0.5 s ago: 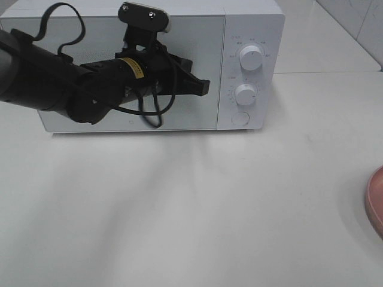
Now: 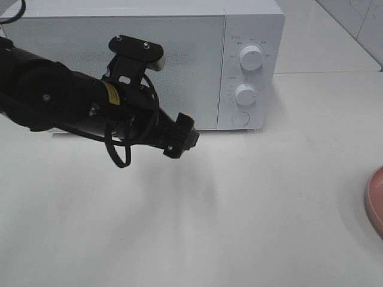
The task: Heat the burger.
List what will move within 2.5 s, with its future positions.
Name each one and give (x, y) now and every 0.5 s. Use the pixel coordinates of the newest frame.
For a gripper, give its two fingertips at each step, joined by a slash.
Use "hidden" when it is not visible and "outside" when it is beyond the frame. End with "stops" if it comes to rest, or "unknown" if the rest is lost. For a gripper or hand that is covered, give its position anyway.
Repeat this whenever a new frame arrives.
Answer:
black robot gripper: (194, 144)/(197, 135) (123, 200)/(129, 188) (27, 174)/(34, 163) outside outside outside

